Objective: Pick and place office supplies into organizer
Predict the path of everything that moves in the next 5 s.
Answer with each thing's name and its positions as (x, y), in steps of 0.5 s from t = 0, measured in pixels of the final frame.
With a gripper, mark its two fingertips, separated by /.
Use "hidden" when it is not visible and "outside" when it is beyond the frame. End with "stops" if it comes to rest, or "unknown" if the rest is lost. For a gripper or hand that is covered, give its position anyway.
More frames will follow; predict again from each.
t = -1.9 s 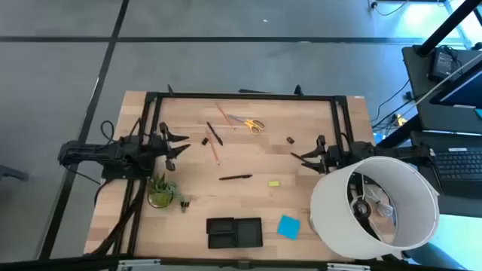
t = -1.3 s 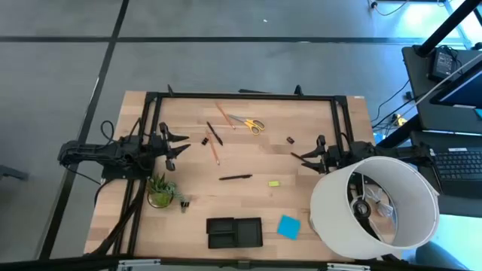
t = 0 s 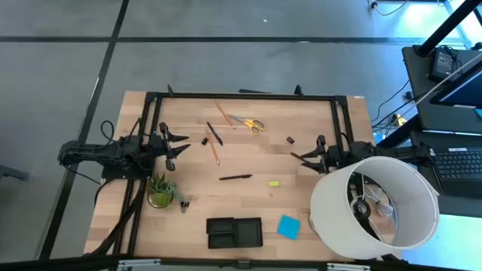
robot's left gripper: (190, 138)/(191, 145) (190, 138)/(191, 145) (190, 138)/(191, 145) (190, 138)/(191, 145) (190, 138)/(191, 145) (189, 136)/(190, 142) (193, 147)/(192, 156) (195, 166)/(194, 173) (188, 188)/(189, 193) (184, 193)/(187, 199) (184, 195)/(187, 201)

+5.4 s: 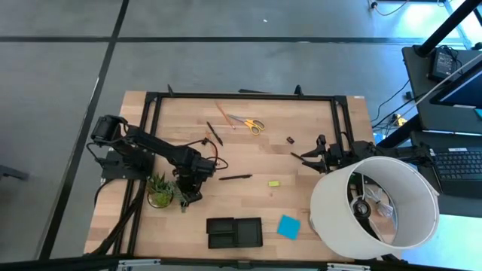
black binder clip: (185, 203) (185, 203) (185, 203) hidden (206, 222) (215, 237) (216, 241) (216, 241) (219, 238) stops
robot's left gripper: (186, 197)/(188, 201) (185, 201)/(186, 203) (189, 200)/(189, 200) (195, 201)/(195, 201) (203, 227)/(203, 227) (216, 239)/(216, 239) (215, 245)/(215, 245) (215, 242)/(215, 242) (217, 240)/(216, 241) (212, 232)/(210, 236) (211, 181)/(210, 185)

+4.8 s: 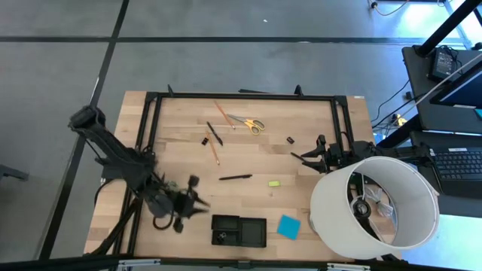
robot's left gripper: (211, 202)/(210, 206) (213, 156)/(213, 161) (217, 135)/(217, 139) (216, 134)/(216, 138) (211, 136)/(211, 139) (209, 132)/(211, 139) (202, 129)/(206, 134) (199, 130)/(203, 135) (200, 133)/(205, 137) (200, 136)/(205, 140) (201, 138)/(204, 141)

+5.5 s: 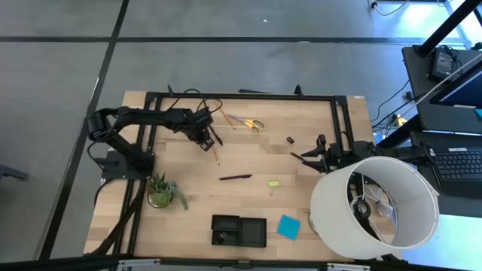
black binder clip: hidden hidden (215, 223) (221, 238) (220, 239) (219, 238) stops
robot's left gripper: (202, 140)/(203, 140) (215, 156)/(215, 156) (212, 218)/(212, 218) (220, 237)/(220, 237) (219, 241)/(219, 241) (219, 240)/(219, 240) (217, 235)/(217, 235) (217, 236)/(216, 239) (214, 229)/(214, 232) (220, 196)/(220, 201) (221, 174)/(221, 179)

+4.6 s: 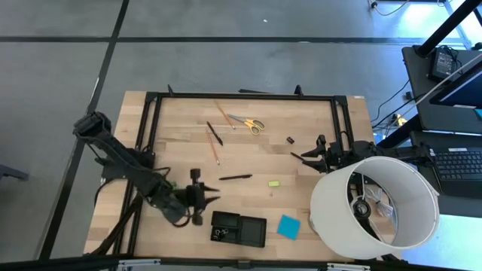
robot's left gripper: (220, 189)/(220, 194) (220, 172)/(220, 177) (221, 165)/(221, 170) (218, 169)/(218, 173) (220, 169)/(220, 174) (223, 175)/(223, 181) (222, 178)/(222, 181) (222, 178)/(222, 179) (224, 176)/(224, 177) stops
robot's right gripper: (303, 162)/(301, 156) (303, 162)/(301, 156) (302, 163)/(301, 156) (302, 163)/(301, 156) (302, 163)/(301, 155) (302, 163)/(301, 156) (302, 163)/(301, 156) (302, 163)/(301, 155) (301, 161)/(300, 154) (294, 159)/(295, 153) (288, 160)/(288, 154)

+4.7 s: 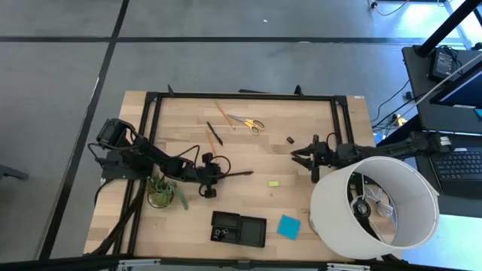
robot's right gripper: (291, 159)/(292, 153) (285, 161)/(286, 154) (271, 164)/(271, 157) (257, 173)/(257, 166) (251, 175)/(251, 169) (251, 175)/(251, 169) (252, 174)/(251, 171) (252, 173)/(251, 171) (252, 173)/(252, 171) (251, 171)/(251, 168) (248, 170)/(247, 167)

